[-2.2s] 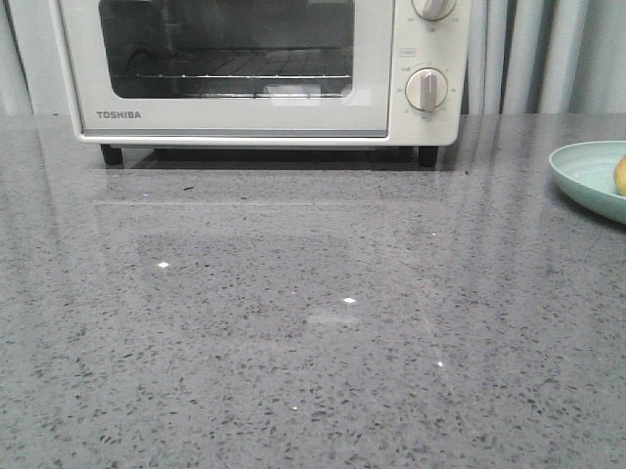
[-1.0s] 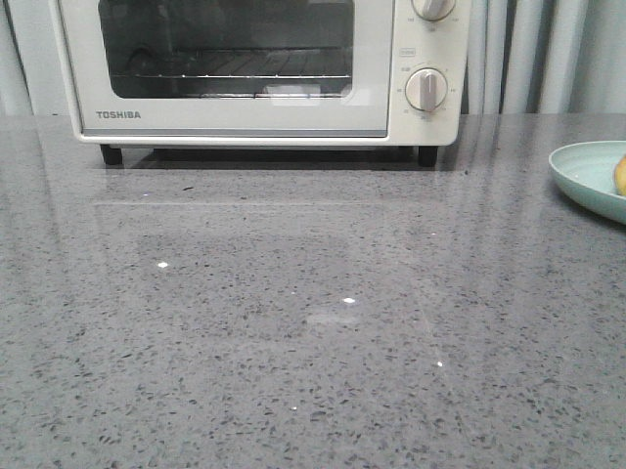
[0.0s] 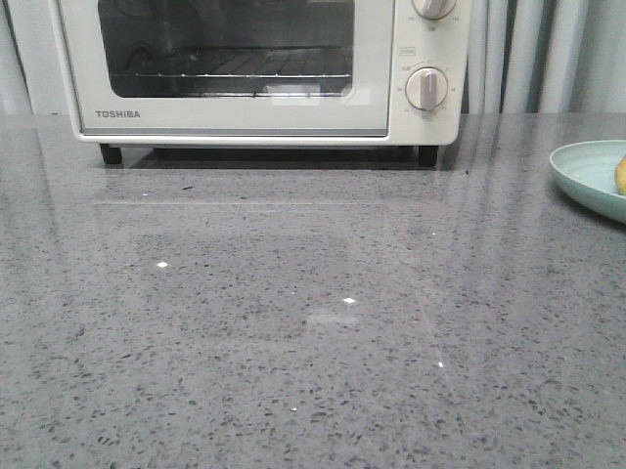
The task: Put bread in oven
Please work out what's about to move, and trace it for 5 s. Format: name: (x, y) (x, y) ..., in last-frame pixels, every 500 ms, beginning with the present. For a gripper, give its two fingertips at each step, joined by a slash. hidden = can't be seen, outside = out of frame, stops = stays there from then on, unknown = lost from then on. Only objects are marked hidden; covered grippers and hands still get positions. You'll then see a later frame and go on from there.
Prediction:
oven door with glass window: (228, 57) (228, 57) (228, 57) (228, 57) (228, 57) (228, 57) (226, 58) (221, 67) (213, 167) stops

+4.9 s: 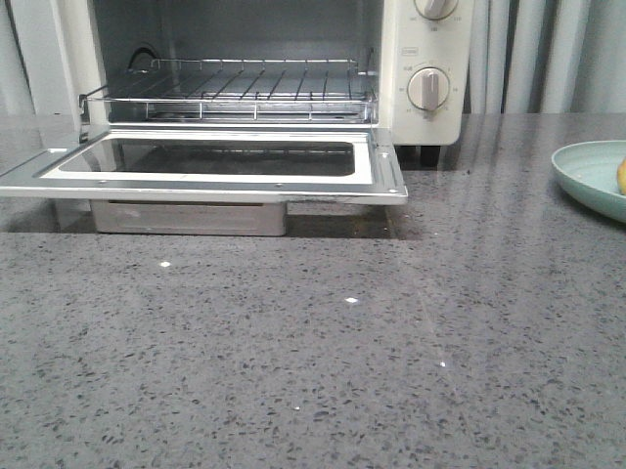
golden croissant bread: (622, 176) (622, 176) (622, 176) (623, 176) (624, 161) (624, 125) (588, 40) (476, 9) (375, 16) (306, 30) (282, 41)
right gripper: outside outside outside outside outside outside outside outside outside (277, 10)/(301, 12) (265, 24)/(290, 22)

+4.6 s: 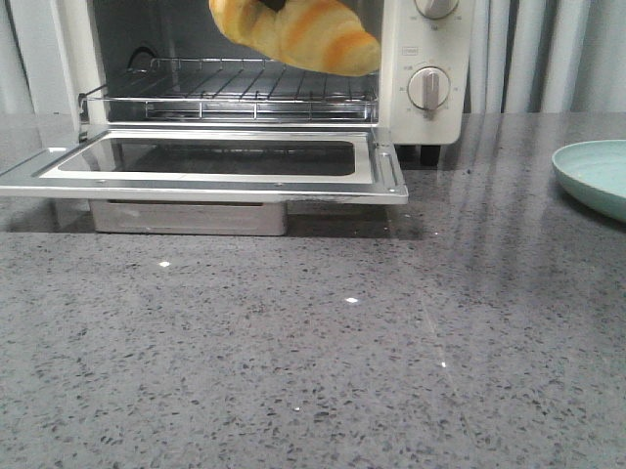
golden croissant bread: (292, 32) (280, 44) (267, 55) (267, 60) stops
right gripper: (277, 10)/(301, 12) (262, 28)/(287, 25) (247, 46)/(274, 38) (214, 40)/(280, 31) (183, 29)/(290, 21) outside outside outside outside outside outside

